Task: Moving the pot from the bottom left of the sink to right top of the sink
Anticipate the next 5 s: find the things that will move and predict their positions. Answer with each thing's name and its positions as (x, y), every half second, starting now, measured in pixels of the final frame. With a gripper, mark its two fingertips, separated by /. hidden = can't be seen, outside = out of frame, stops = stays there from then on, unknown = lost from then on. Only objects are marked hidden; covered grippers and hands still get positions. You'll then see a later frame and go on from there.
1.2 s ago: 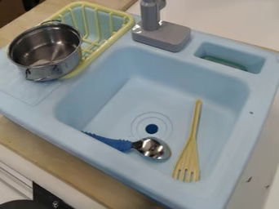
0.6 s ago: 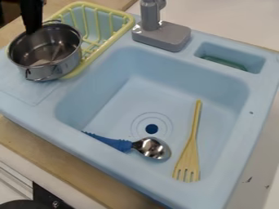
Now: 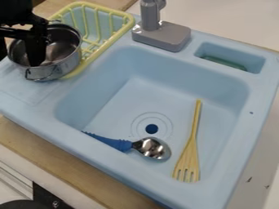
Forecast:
small steel pot: (45, 51) (53, 59) (87, 75) (145, 74) (200, 63) (224, 53) (228, 48) (227, 48) (225, 49) stops
black robot gripper: (1, 60)/(37, 66) (17, 73)/(33, 74) (50, 83)/(60, 85) (102, 82)/(112, 81) (157, 80)/(167, 74) (184, 74)/(194, 68) (190, 69)/(200, 62) (186, 69)/(205, 58) (180, 69)/(213, 52) (171, 68)/(215, 44) (120, 69)/(163, 49)

